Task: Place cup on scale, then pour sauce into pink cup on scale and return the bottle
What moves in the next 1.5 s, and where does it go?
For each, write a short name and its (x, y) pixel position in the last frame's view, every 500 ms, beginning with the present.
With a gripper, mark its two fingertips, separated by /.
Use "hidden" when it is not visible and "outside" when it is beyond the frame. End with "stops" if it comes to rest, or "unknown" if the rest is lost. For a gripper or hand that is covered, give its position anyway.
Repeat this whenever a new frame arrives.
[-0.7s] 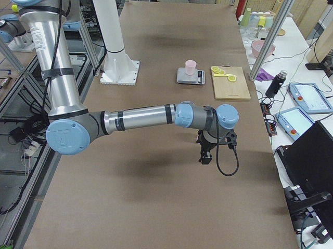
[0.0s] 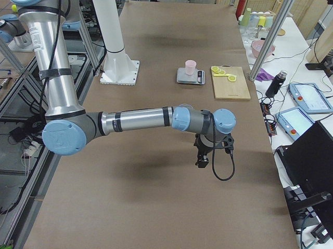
robot's right gripper: (195, 147)/(197, 165) (193, 151)/(194, 169) (191, 156)/(191, 174) (189, 159)/(188, 177)

